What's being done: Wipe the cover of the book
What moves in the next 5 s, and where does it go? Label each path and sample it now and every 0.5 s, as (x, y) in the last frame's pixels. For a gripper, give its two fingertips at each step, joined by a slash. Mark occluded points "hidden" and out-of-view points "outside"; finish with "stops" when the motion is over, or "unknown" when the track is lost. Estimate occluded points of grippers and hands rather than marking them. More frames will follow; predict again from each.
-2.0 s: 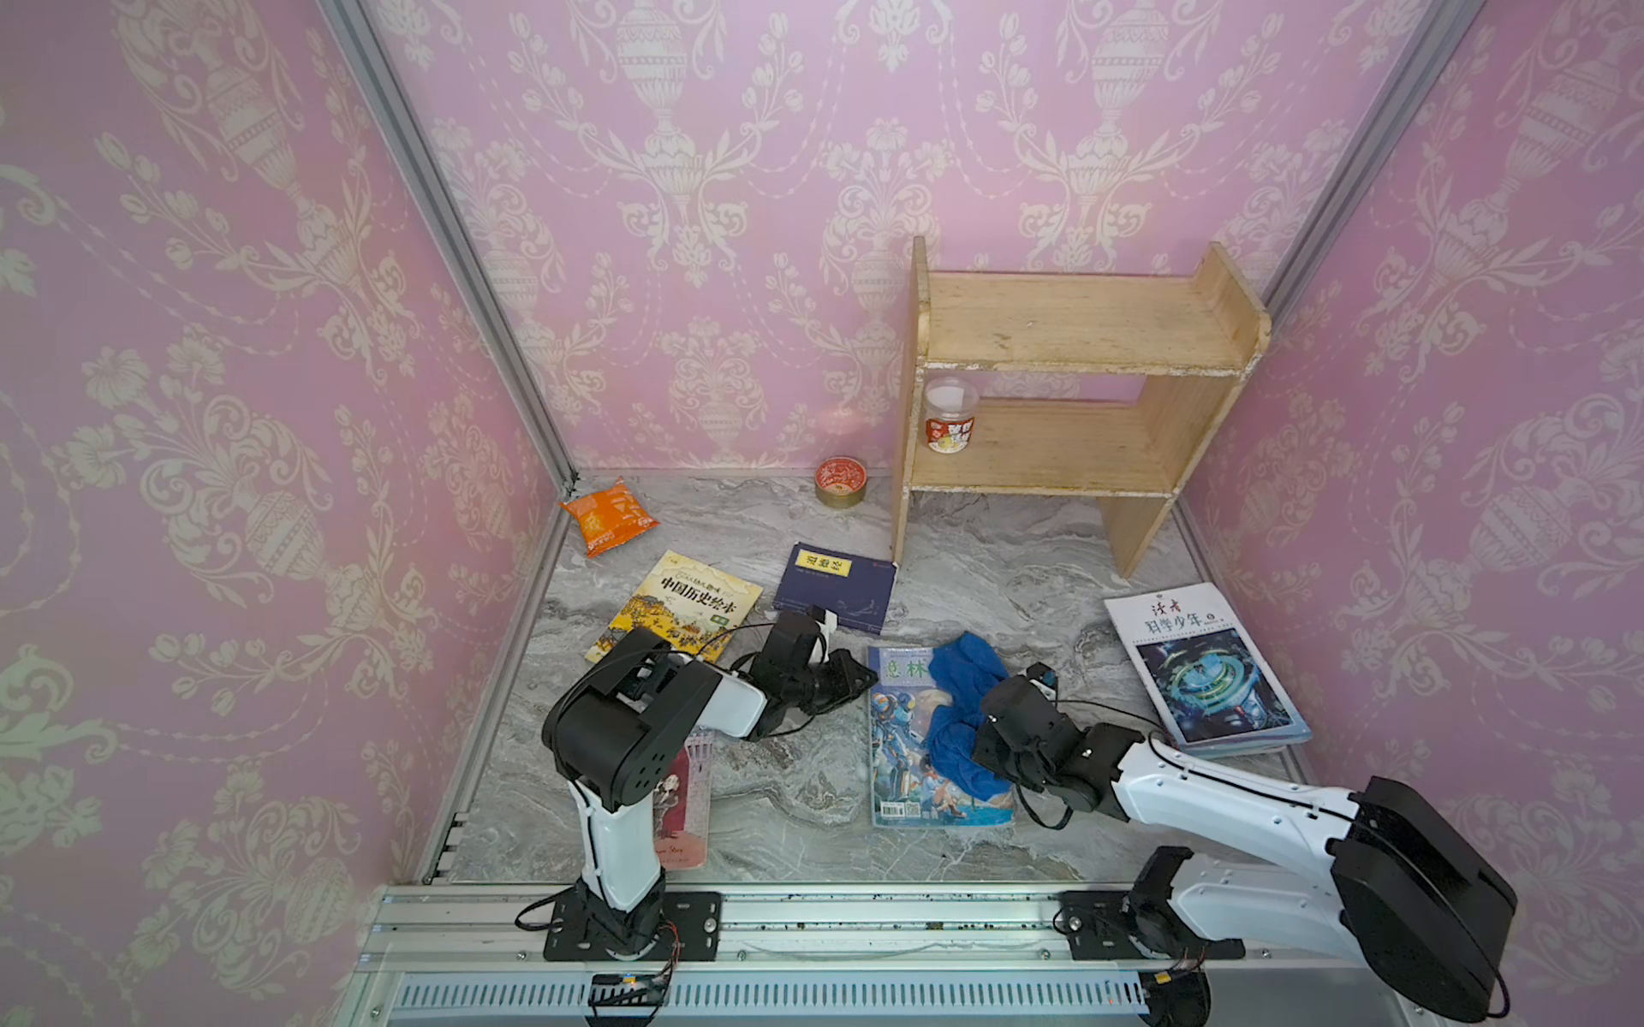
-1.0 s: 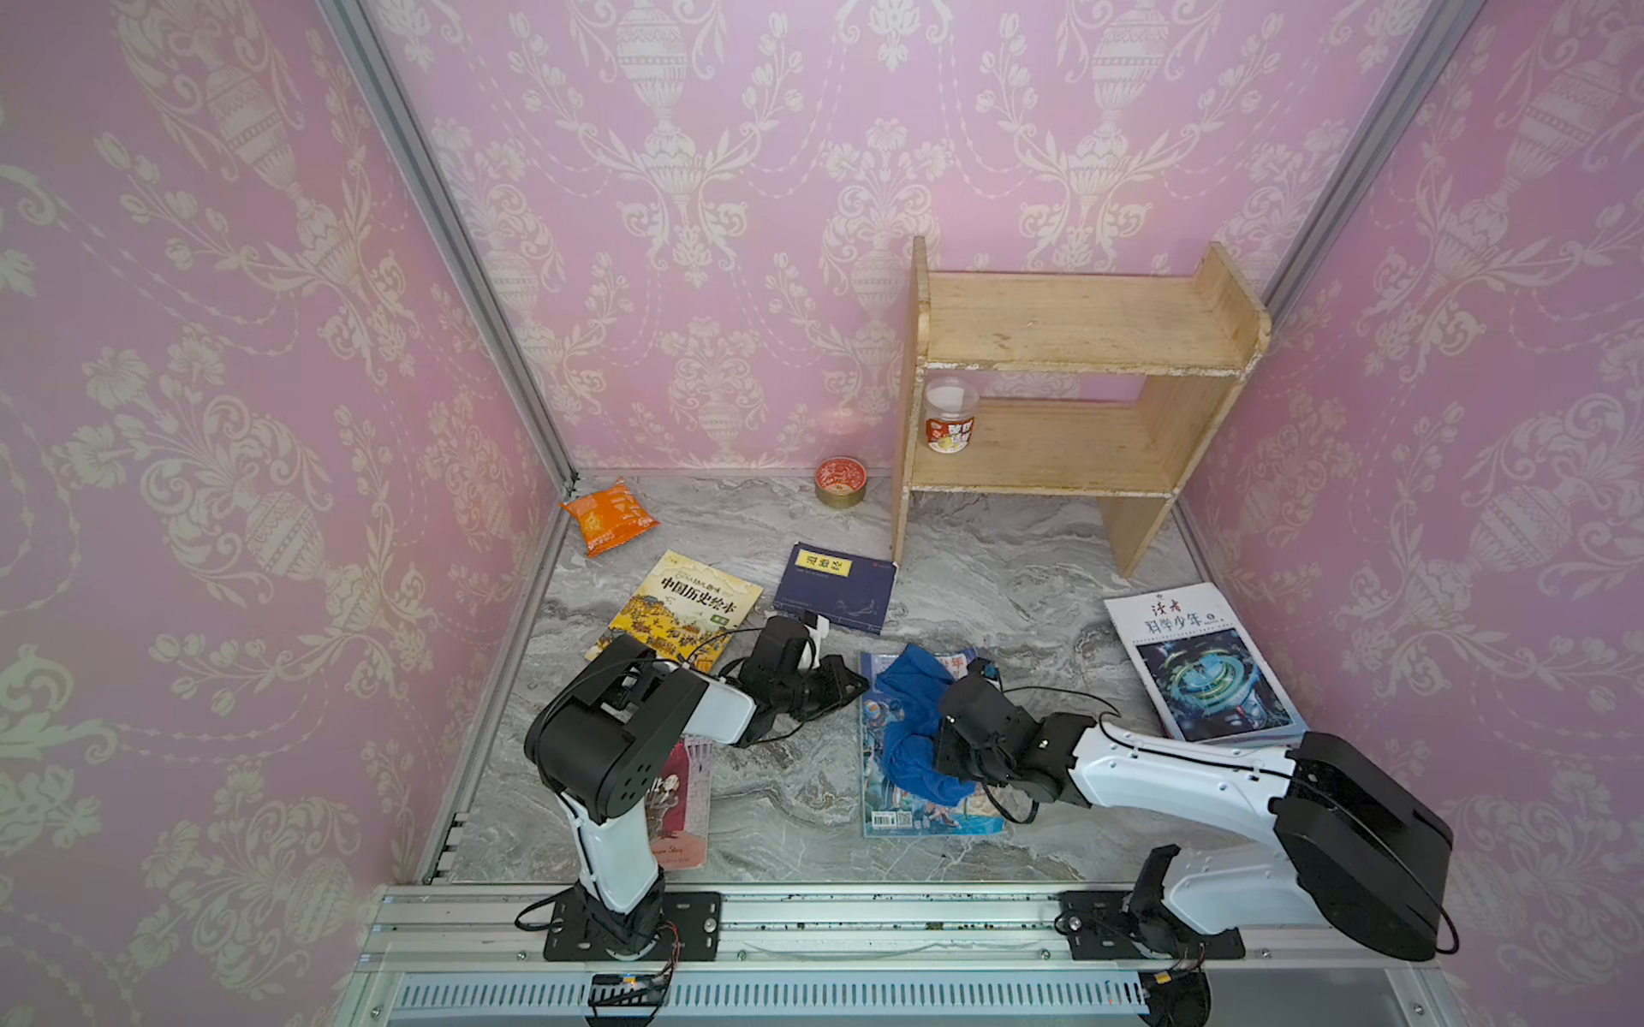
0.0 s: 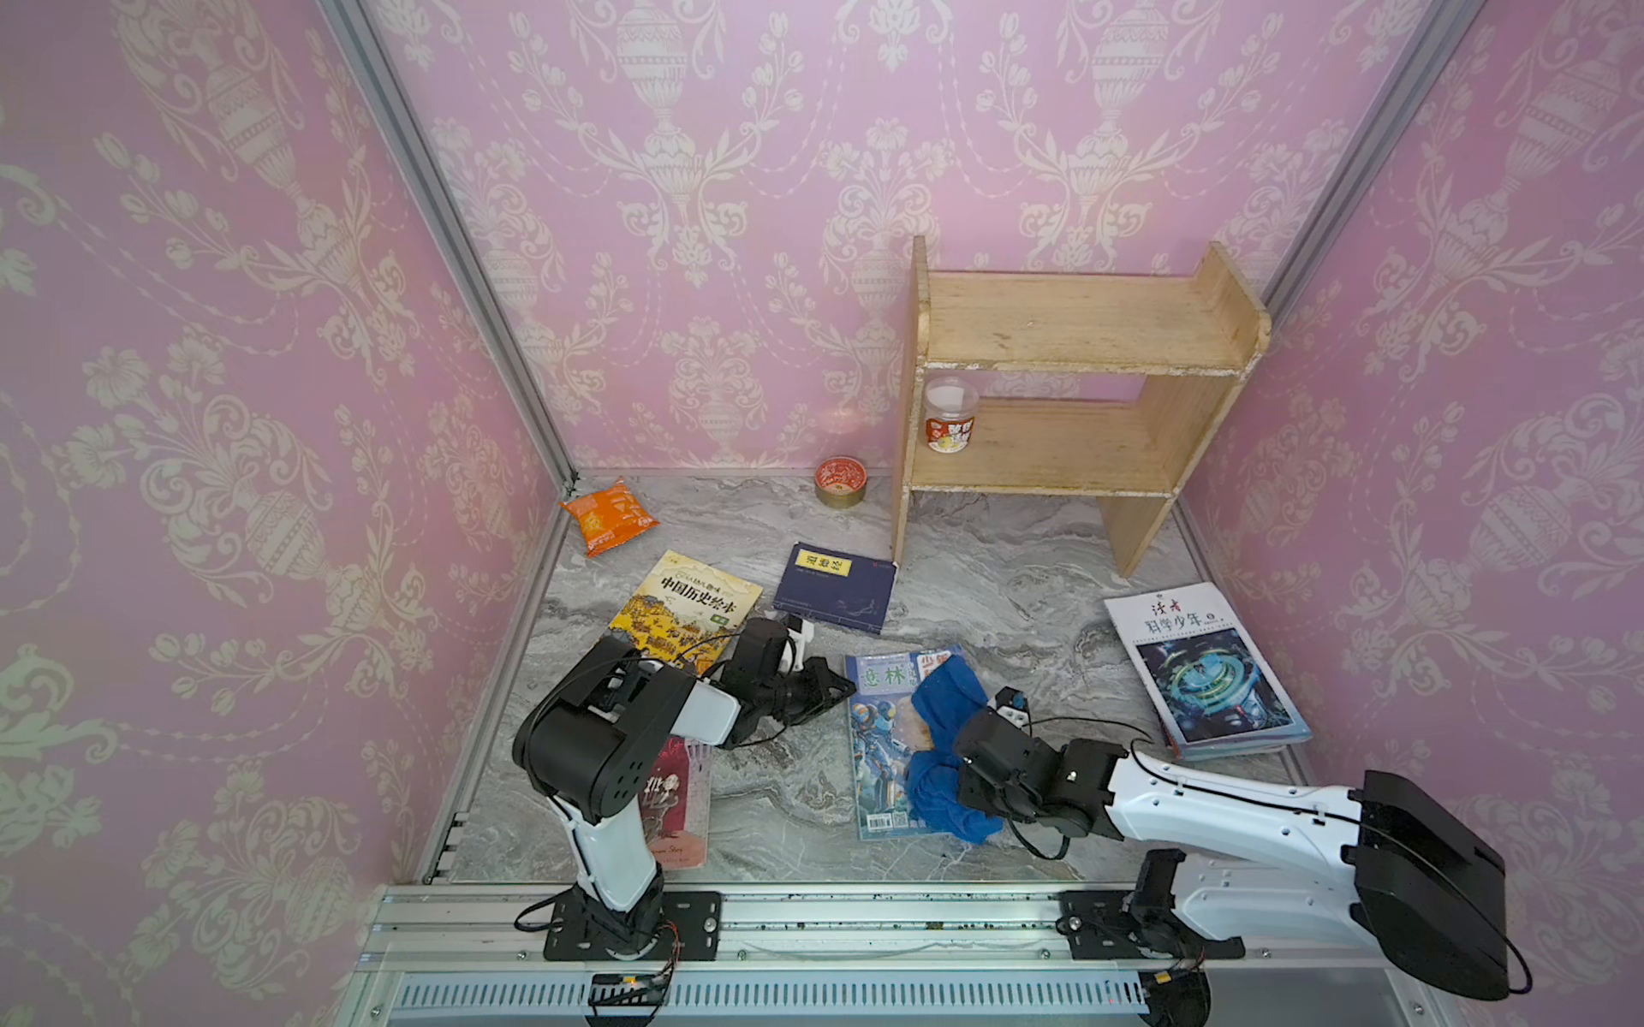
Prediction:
blue cloth: (953, 752) (947, 750) (941, 748) (943, 752) (957, 764) (971, 775) (944, 714) (957, 700) (961, 686) (974, 663) (997, 628)
light blue illustrated book: (912, 739) (912, 740) (912, 741) (910, 742) (906, 744) (902, 745) (907, 750) (907, 750) (912, 748) (925, 743) (964, 735)
robot's left gripper: (850, 690)/(852, 688) (847, 687)/(850, 685) (848, 690)/(850, 688) (851, 686)/(854, 684) (842, 690)/(845, 688) (836, 694)/(839, 692) (840, 697)/(843, 696) (832, 768)/(849, 759) (848, 778)/(851, 776) (859, 781)/(863, 780) (897, 763)/(900, 763)
robot's right gripper: (966, 783)/(973, 785) (920, 755)/(927, 756) (951, 686)/(958, 689) (935, 807)/(942, 808) (1002, 829)/(1010, 833) (980, 766)/(989, 767) (967, 696)/(975, 698) (968, 695)/(975, 696) (961, 677)/(968, 680) (970, 643)/(976, 646) (1012, 609)/(1019, 611)

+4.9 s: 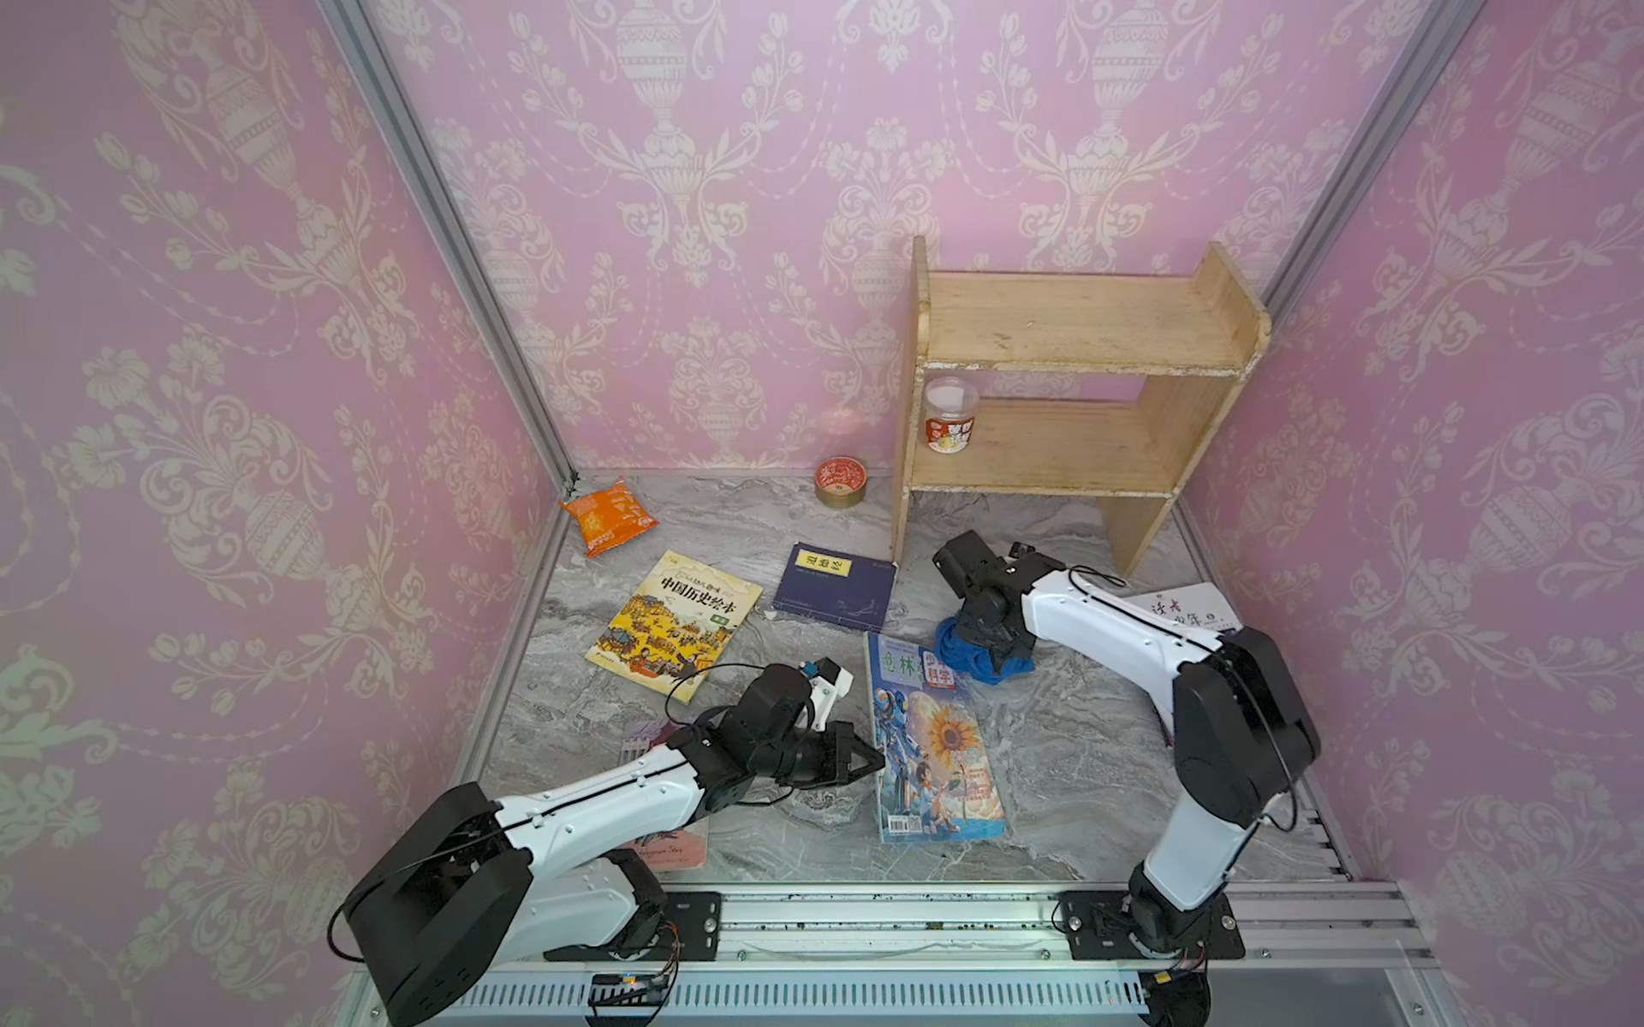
blue cloth: (984, 644) (1050, 561) (1083, 562) (1087, 576) (1075, 592) (1073, 596) (1072, 603) (1040, 642) (939, 712) (830, 761) (763, 783)
light blue illustrated book: (935, 739) (1082, 717) (1189, 695) (1209, 669) (1206, 661) stops
robot's left gripper: (880, 764)/(884, 764) (1038, 726)/(1042, 726) (1151, 657)/(1153, 656) (1194, 635)/(1195, 634) (1149, 667)/(1151, 665) (1156, 661)/(1162, 657) (1116, 698)/(1167, 680) (972, 747)/(1030, 750) (753, 723)/(816, 715) (621, 753)/(673, 703) (600, 789)/(635, 726)
robot's right gripper: (995, 629)/(1002, 632) (1079, 536)/(1087, 539) (1109, 545)/(1118, 549) (1106, 561)/(1115, 565) (1093, 576)/(1101, 579) (1089, 581)/(1097, 585) (1095, 583)/(1104, 587) (1051, 627)/(1059, 630) (954, 709)/(961, 709) (826, 734)/(833, 732) (761, 760)/(768, 758)

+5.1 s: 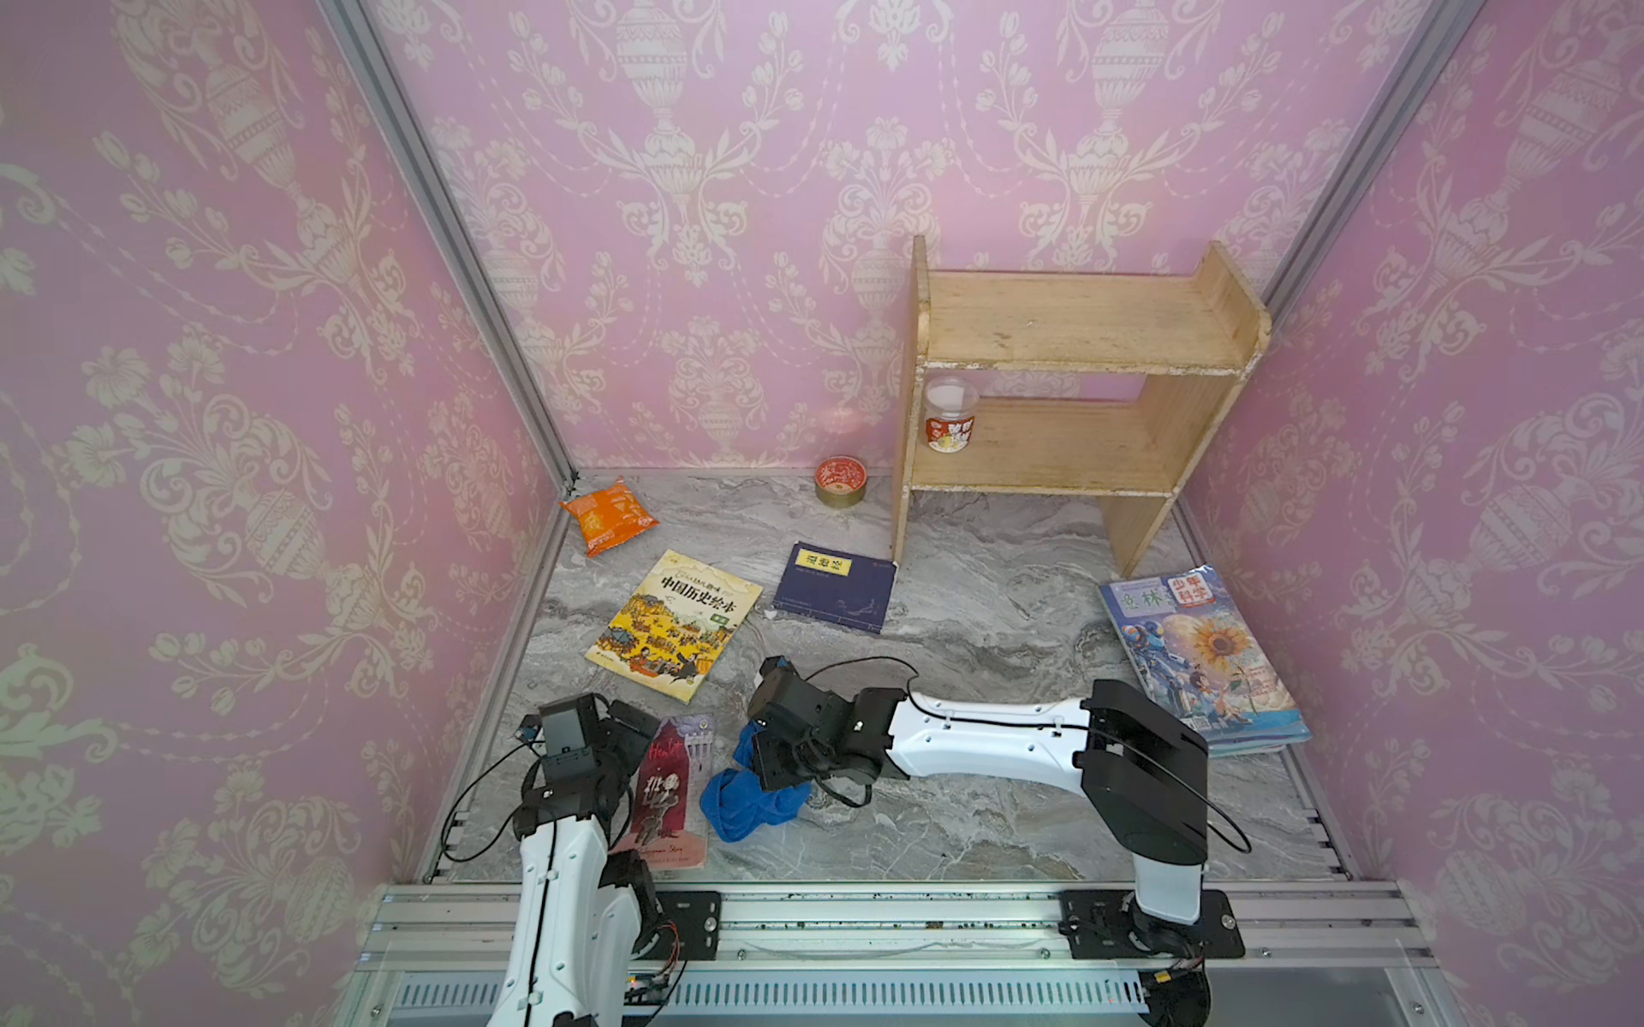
blue cloth: (755, 788) (791, 747) (897, 719) (930, 696) (905, 729) (894, 733) (863, 725) (864, 721) (904, 724) (949, 736) (990, 754)
small pink and red book: (660, 791) (748, 783) (843, 763) (894, 752) (894, 752) (894, 752) (892, 751) (891, 750) (899, 754) (919, 765) (934, 773)
robot's left gripper: (610, 782)/(643, 719) (696, 770)/(730, 718) (812, 736)/(856, 701) (823, 731)/(873, 707) (774, 671)/(833, 659) (767, 666)/(828, 662) (746, 668)/(804, 659) (747, 669)/(805, 660) (748, 672)/(806, 662) (767, 710)/(819, 688) (828, 773)/(877, 757)
robot's right gripper: (756, 762)/(763, 760) (794, 722)/(801, 722) (911, 714)/(918, 715) (937, 675)/(945, 675) (903, 720)/(910, 719) (875, 715)/(882, 714) (875, 705)/(883, 705) (900, 706)/(907, 707) (856, 720)/(864, 720) (940, 730)/(947, 731) (1002, 750)/(1009, 752)

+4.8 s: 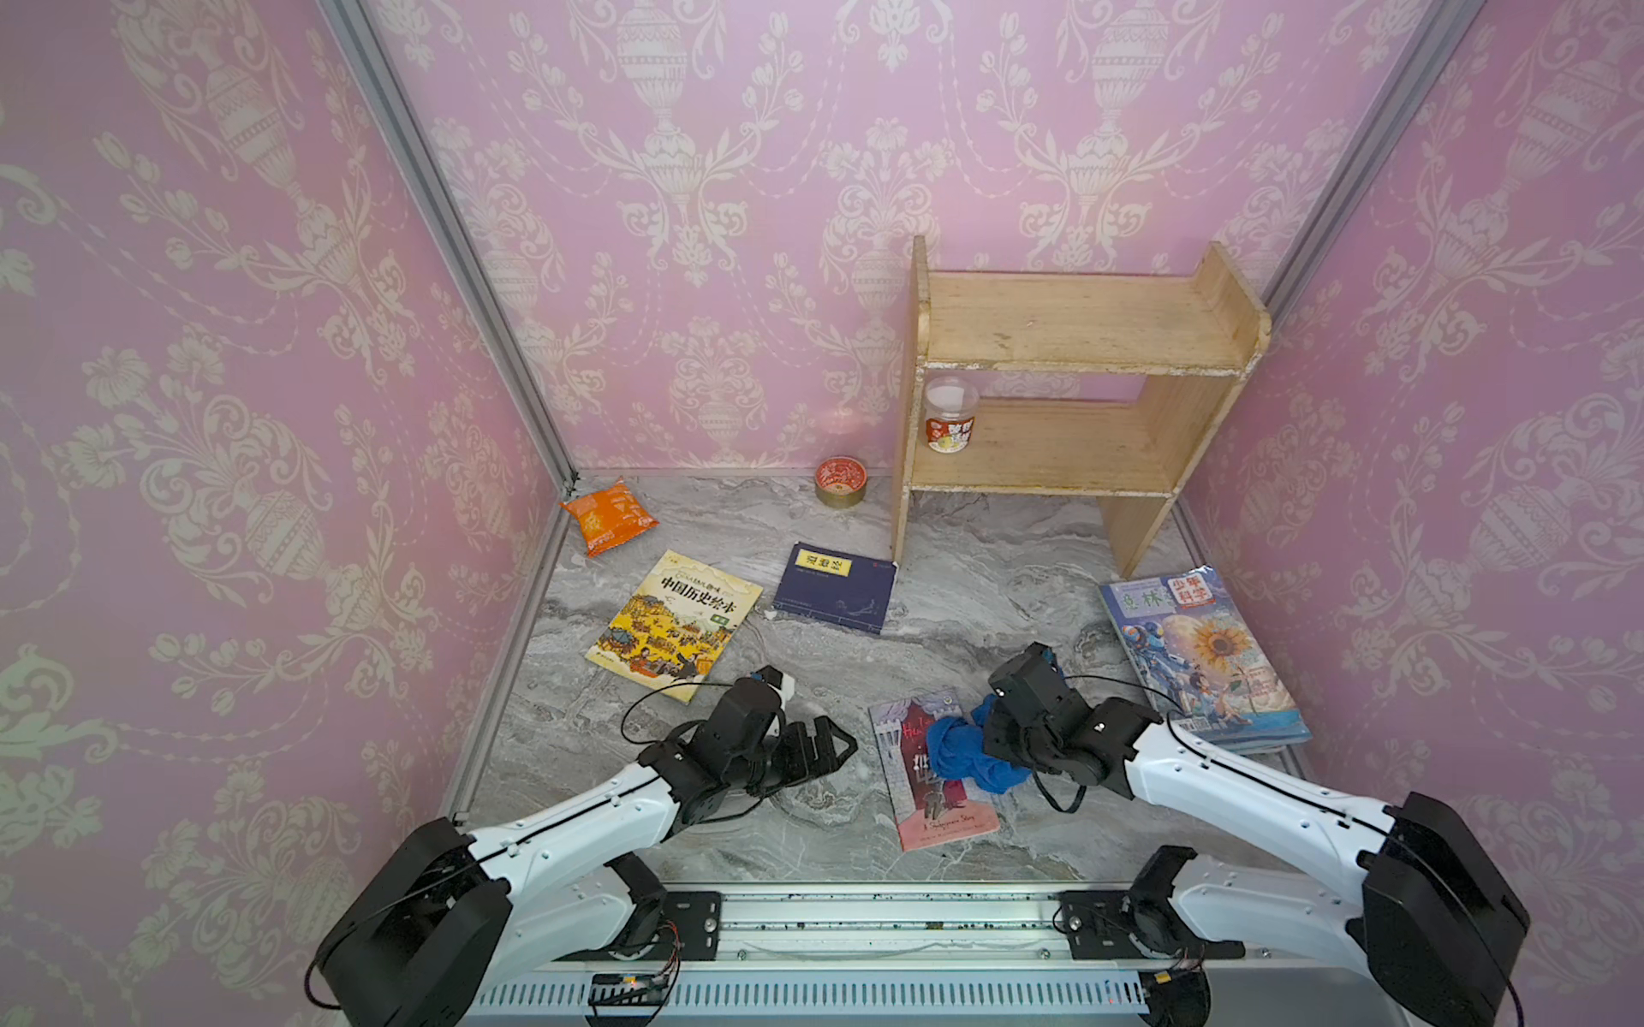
blue cloth: (979, 745) (1004, 765) (1005, 765) (1012, 760) (1006, 760) (999, 755) (989, 730) (987, 724) (1004, 739) (1011, 738) (1018, 737)
small pink and red book: (932, 773) (938, 771) (949, 763) (956, 770) (930, 760) (928, 759) (941, 746) (942, 745) (943, 754) (955, 752) (960, 750)
robot's left gripper: (806, 766)/(855, 747) (884, 764)/(926, 749) (903, 745)/(936, 728) (908, 761)/(944, 743) (912, 775)/(956, 768) (861, 771)/(917, 766) (895, 753)/(943, 744) (895, 761)/(942, 751) (886, 756)/(935, 745) (895, 750)/(943, 736) (922, 743)/(956, 718)
robot's right gripper: (988, 731)/(996, 733) (1004, 762)/(1011, 765) (1003, 763)/(1010, 766) (1008, 757)/(1015, 761) (1007, 755)/(1013, 759) (1005, 746)/(1012, 749) (987, 721)/(993, 724) (984, 711)/(989, 715) (1018, 746)/(1024, 749) (1012, 738)/(1018, 742) (1018, 732)/(1024, 736)

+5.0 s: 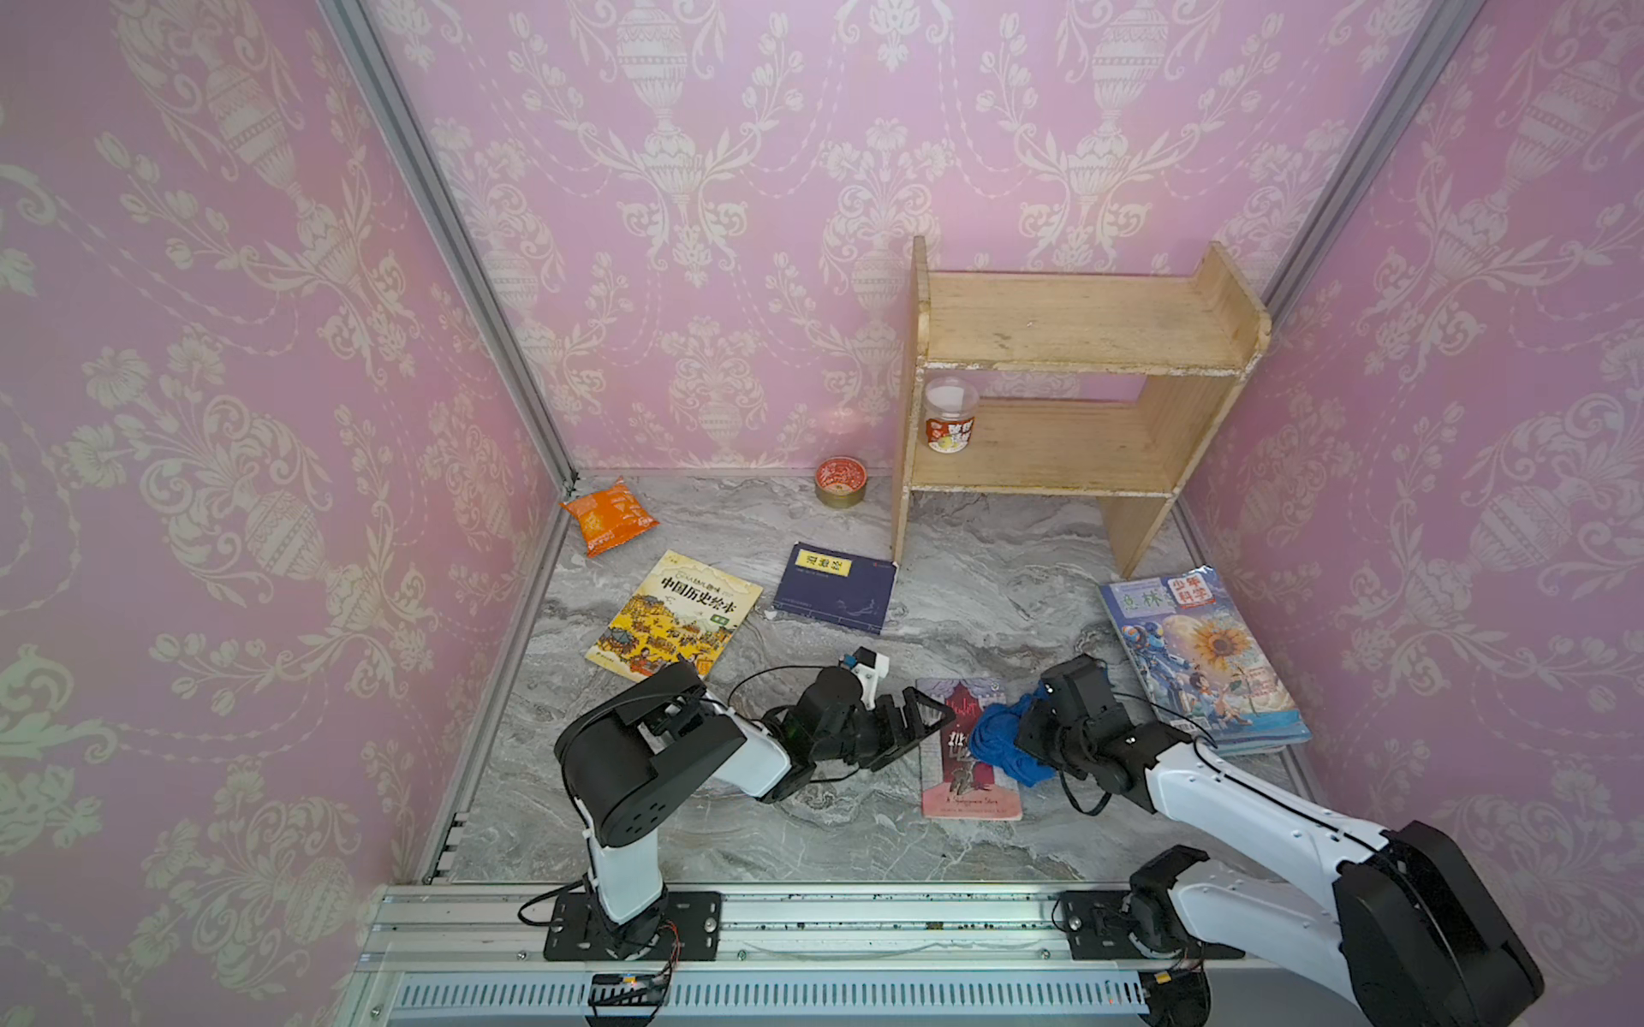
blue cloth: (1017, 737) (1020, 742) (990, 745) (896, 741) (810, 729) (817, 723) (850, 722) (858, 724) (858, 732) (871, 760) (894, 706)
small pink and red book: (966, 750) (881, 750) (830, 750) (830, 750) (830, 750) (830, 750) (837, 748) (851, 746) (863, 745) stops
robot's left gripper: (920, 742)/(955, 717) (951, 757)/(976, 734) (898, 734)/(935, 717) (760, 752)/(812, 729) (757, 748)/(799, 717) (756, 755)/(796, 721) (777, 759)/(816, 730) (801, 764)/(839, 737) (814, 749)/(828, 740) (819, 757)/(820, 756) (816, 767)/(818, 766)
robot's right gripper: (1017, 732)/(1023, 735) (1019, 739)/(1025, 742) (1017, 752)/(1024, 756) (877, 712)/(884, 712) (793, 702)/(798, 701) (836, 727)/(841, 729) (842, 710)/(850, 709) (863, 708)/(871, 708) (861, 705)/(868, 706) (843, 700)/(850, 701) (863, 705)/(869, 706)

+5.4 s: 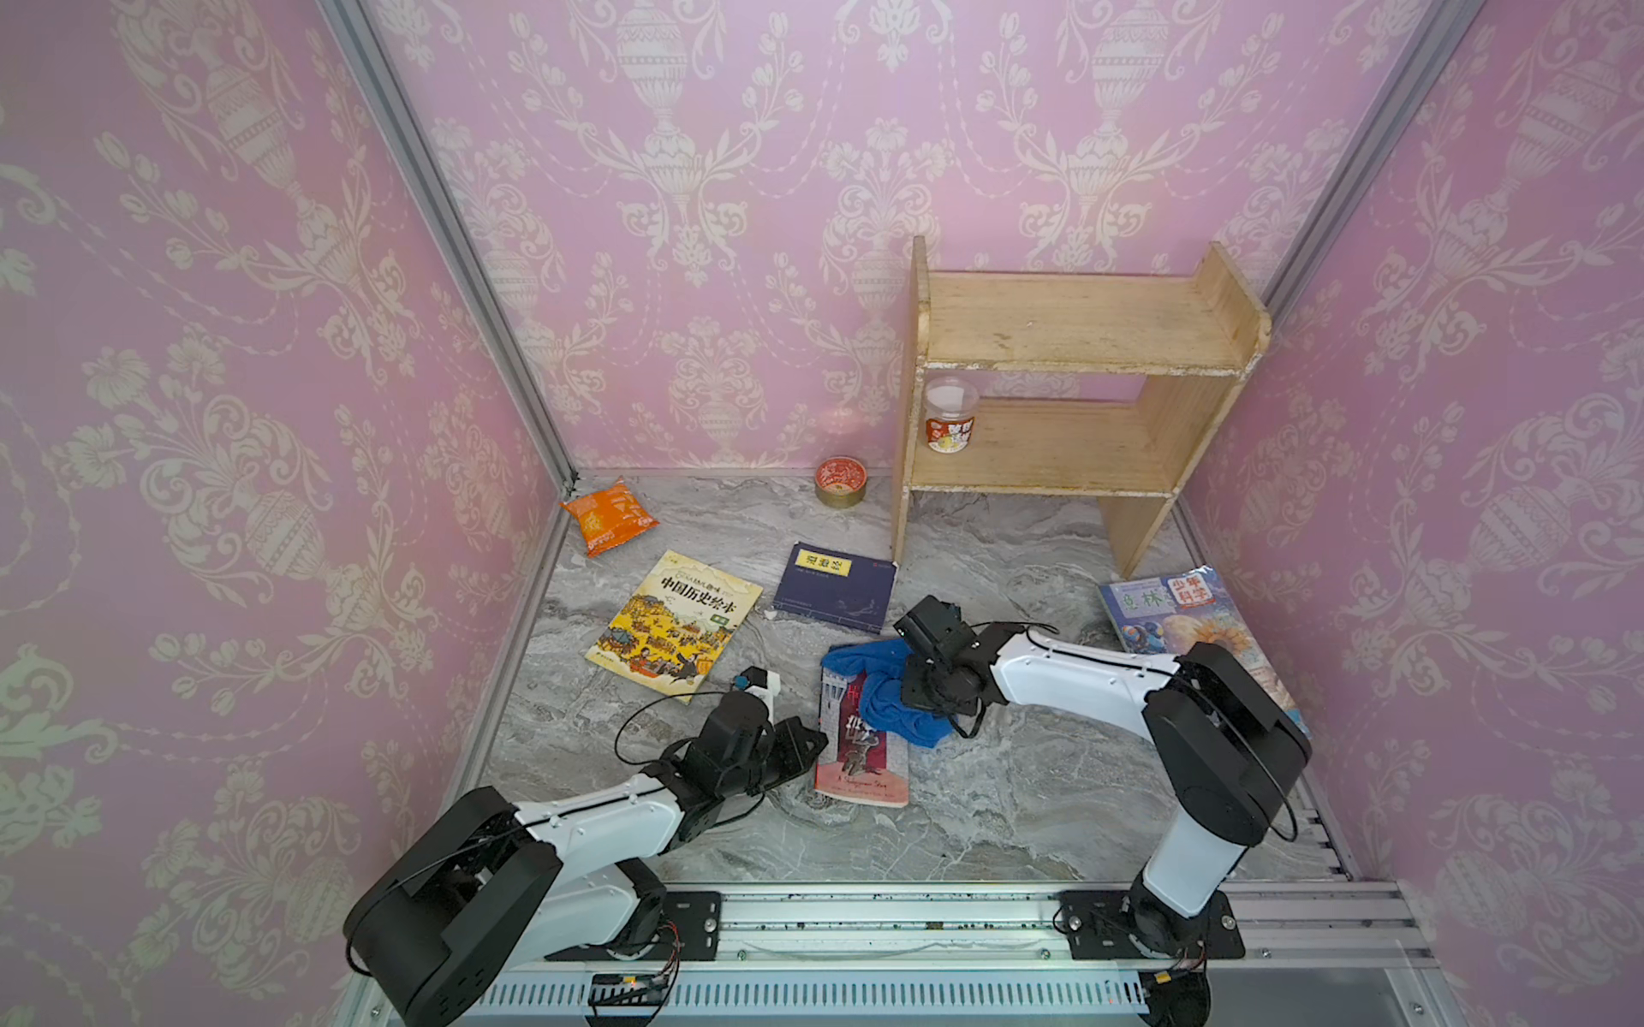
blue cloth: (891, 693) (886, 696) (881, 711) (876, 733) (890, 746) (894, 750) (896, 750) (895, 742) (894, 738) stops
robot's left gripper: (815, 772)/(817, 771) (818, 768)/(820, 767) (815, 768)/(818, 767) (815, 759)/(817, 758) (820, 752)/(822, 750) (825, 744)/(827, 743) (817, 749)/(820, 748) (824, 742)/(827, 741) (821, 748)/(823, 746) (823, 740)/(840, 732) (827, 689)/(848, 676)
robot's right gripper: (817, 693)/(823, 694) (859, 689)/(865, 691) (852, 751)/(859, 752) (875, 689)/(882, 690) (869, 793)/(876, 792) (879, 702)/(885, 704) (877, 795)/(884, 796) (914, 693)/(921, 694) (895, 720)/(902, 719) (921, 766)/(928, 765) (913, 756)/(920, 756)

